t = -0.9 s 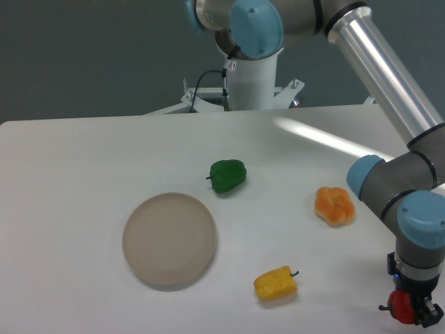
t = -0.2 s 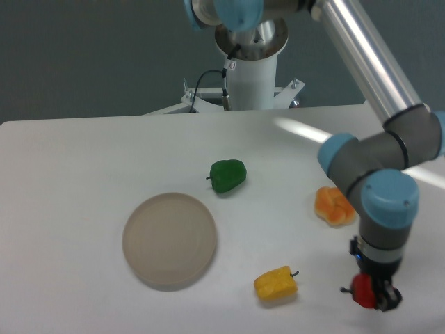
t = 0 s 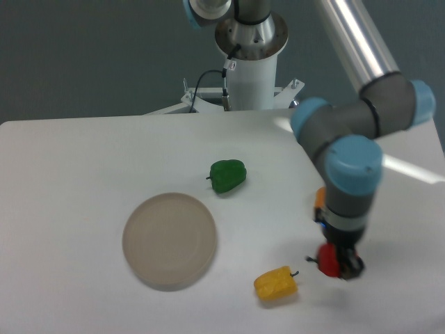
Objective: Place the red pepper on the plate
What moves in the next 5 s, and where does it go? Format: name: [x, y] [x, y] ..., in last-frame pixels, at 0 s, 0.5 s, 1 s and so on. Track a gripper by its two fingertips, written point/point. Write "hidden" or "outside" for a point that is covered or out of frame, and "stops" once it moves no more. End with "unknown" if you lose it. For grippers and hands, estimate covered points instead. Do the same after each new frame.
red pepper: [335, 260] [229, 214] [169, 220] [166, 229] [167, 232] stops
gripper: [349, 274]/[342, 259] [243, 222]/[237, 209] [170, 228]/[164, 216] [167, 239]/[161, 227] [172, 238]/[165, 226] [174, 240]/[167, 228] [175, 240]/[168, 228] [175, 240]/[168, 228] [177, 245]/[164, 221] [185, 244]/[168, 215] [233, 245]/[213, 215]

